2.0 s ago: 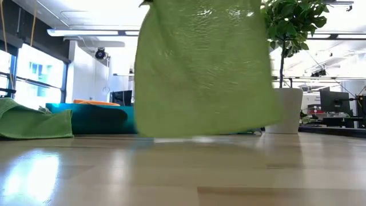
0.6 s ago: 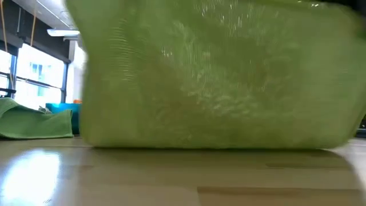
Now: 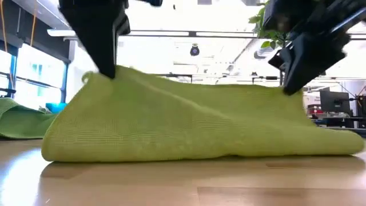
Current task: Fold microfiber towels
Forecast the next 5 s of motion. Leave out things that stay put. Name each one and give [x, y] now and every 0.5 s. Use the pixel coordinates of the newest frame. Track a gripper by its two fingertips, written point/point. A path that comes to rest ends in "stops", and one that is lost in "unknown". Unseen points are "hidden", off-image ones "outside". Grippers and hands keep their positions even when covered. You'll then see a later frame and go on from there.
light green microfiber towel: [193, 123] [189, 133] [187, 137] [185, 141] [185, 141] [178, 145] [155, 156] [163, 154] [171, 152] [178, 150] [184, 150]
robot's left gripper: [112, 71]/[112, 71] [113, 103]/[113, 103] [114, 113]/[114, 113] [115, 110]/[115, 115] [108, 114]/[102, 116] [83, 144]/[78, 146] [96, 134]/[100, 121] [90, 147]/[94, 143] [107, 146]/[115, 143] [123, 125]/[132, 118] [122, 70]/[132, 59]
robot's right gripper: [287, 95]/[287, 95] [256, 110]/[256, 110] [247, 112]/[247, 112] [247, 110]/[246, 110] [293, 121]/[290, 122] [298, 125]/[299, 130] [274, 122]/[279, 127] [249, 137]/[262, 147] [247, 140]/[252, 144] [262, 149]/[262, 150] [268, 153]/[268, 153]

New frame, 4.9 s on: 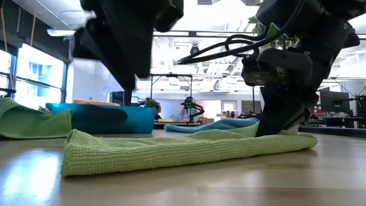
light green microfiber towel: [183, 150] [186, 150] [219, 147] [243, 137] [246, 126] [240, 128] [231, 127] [231, 134] [231, 141] stops
robot's left gripper: [131, 81]/[143, 70] [109, 66]/[114, 60] [131, 71]/[132, 67] [142, 69]/[141, 65] [140, 21]/[138, 8] outside outside outside outside outside [192, 40]/[192, 30]
robot's right gripper: [266, 152]/[266, 152] [265, 155]/[265, 155] [272, 156]/[272, 156] [277, 108]/[277, 108] [243, 100]/[243, 100] [234, 109]/[234, 109] [199, 85]/[212, 96] [218, 105]/[233, 115] [253, 128]/[265, 138] [305, 100]/[305, 109] [283, 129]/[282, 135]

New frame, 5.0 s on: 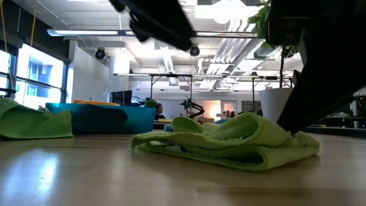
light green microfiber towel: [230, 144] [229, 145] [229, 145] [228, 145] [230, 145] [235, 146] [240, 147] [243, 147] [243, 147] [211, 144] [139, 119]
robot's left gripper: [192, 40]/[192, 30] [219, 112]/[224, 113] [163, 117]/[164, 119] [184, 71]/[190, 64] [174, 106]/[184, 100] [185, 122]/[194, 116] [176, 148]/[196, 139] [190, 151]/[210, 140] [197, 151]/[208, 147] [194, 138]/[195, 138] [134, 97]/[134, 97]
robot's right gripper: [283, 129]/[282, 135] [292, 143]/[289, 147] [293, 146]/[290, 149] [303, 96]/[302, 103] [310, 122]/[311, 131] [298, 122]/[301, 133] [296, 119]/[298, 130] [287, 141]/[290, 149] [266, 137]/[271, 145] [277, 137]/[280, 146] [281, 79]/[281, 92]

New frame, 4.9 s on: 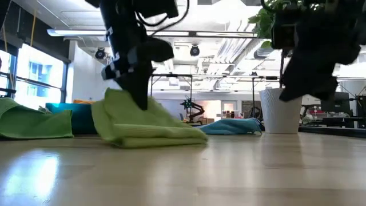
light green microfiber towel: [144, 124] [120, 97] [109, 96] [109, 92] [113, 76] [112, 92] [106, 94] [102, 100] stops
robot's left gripper: [143, 106]/[143, 106] [123, 80]/[123, 80] [112, 86]/[112, 86] [115, 81]/[115, 81] [123, 50]/[123, 50] [119, 68]/[119, 68] [112, 84]/[112, 84] [108, 96]/[108, 97] [105, 80]/[104, 84] [127, 40]/[129, 38] [140, 16]/[143, 9]
robot's right gripper: [283, 87]/[282, 101] [248, 79]/[251, 88] [233, 87]/[238, 94] [229, 91]/[235, 97] [232, 94]/[237, 99] [234, 96]/[240, 101] [235, 96]/[240, 102] [235, 97]/[240, 102] [231, 97]/[237, 102] [230, 114]/[236, 116] [218, 134]/[225, 135]

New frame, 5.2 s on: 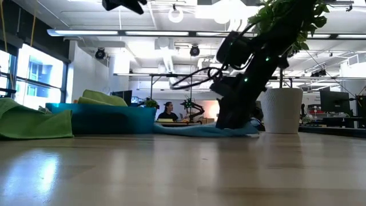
blue microfiber towel: [209, 129] [234, 134] [239, 135] [239, 135] [238, 135] [236, 134] [234, 135] [229, 136] [226, 131] [230, 108] [227, 69]
robot's left gripper: [142, 9]/[144, 0] outside outside [185, 49]/[182, 39] [194, 61]/[191, 54] [212, 91]/[211, 88] [207, 130]/[206, 130] [201, 133]/[200, 133] [204, 111]/[204, 111] [206, 57]/[206, 57] outside
robot's right gripper: [220, 137]/[226, 138] [271, 122]/[271, 129] [314, 89]/[307, 97] [339, 125]/[328, 126] [323, 140]/[311, 138] [305, 144]/[305, 144] [307, 141]/[307, 141] [303, 142]/[303, 142] [302, 141]/[302, 141] [310, 117]/[310, 117] [289, 42]/[289, 42]

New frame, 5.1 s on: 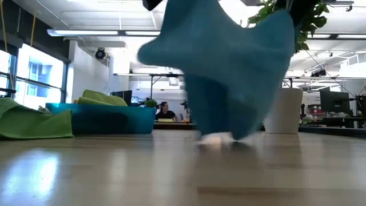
blue microfiber towel: [226, 60] [229, 57] [250, 75] [272, 94] [266, 96] [257, 94] [256, 94] [254, 93] [253, 91] [247, 85] [196, 69]
robot's left gripper: outside outside outside [211, 8]/outside outside [234, 19]/[239, 8] [236, 9]/[240, 2] [237, 9]/outside [218, 57]/[218, 48] [202, 12]/[202, 12] outside
robot's right gripper: [288, 31]/[288, 31] [291, 5]/[291, 5] [295, 6]/[294, 6] [288, 8]/[288, 8] outside outside outside outside outside outside outside

